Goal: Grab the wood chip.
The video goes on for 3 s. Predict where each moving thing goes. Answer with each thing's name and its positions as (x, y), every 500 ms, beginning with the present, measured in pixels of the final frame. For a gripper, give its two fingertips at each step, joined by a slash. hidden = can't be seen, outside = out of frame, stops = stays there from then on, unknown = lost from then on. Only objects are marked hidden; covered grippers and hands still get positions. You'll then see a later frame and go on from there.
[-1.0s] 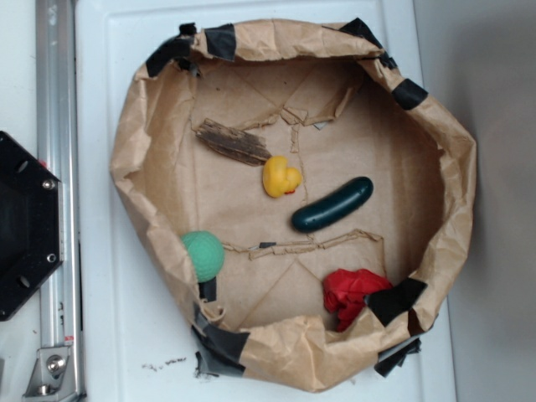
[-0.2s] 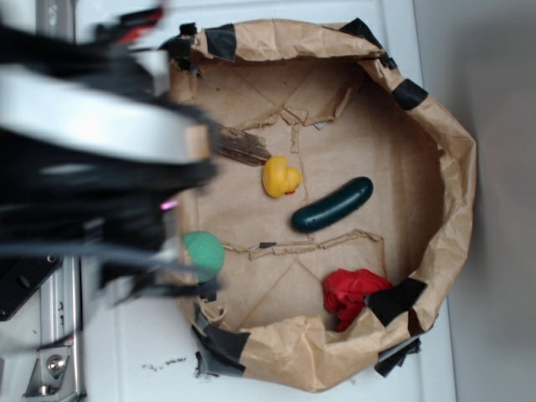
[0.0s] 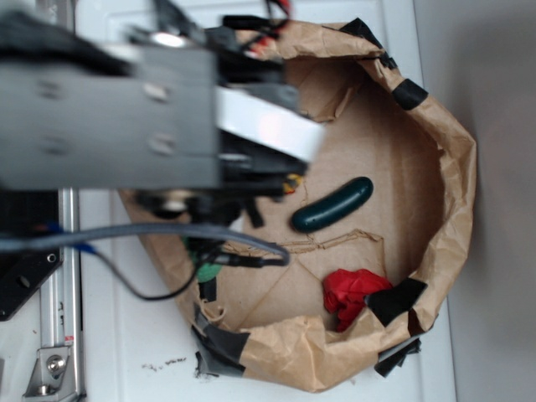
black robot gripper: (214, 100)/(193, 205) (235, 104)/(212, 184) (248, 109)/(226, 169) (244, 115)/(227, 164) (240, 126)/(229, 156) (262, 143)/(255, 168) (286, 155)/(279, 183)

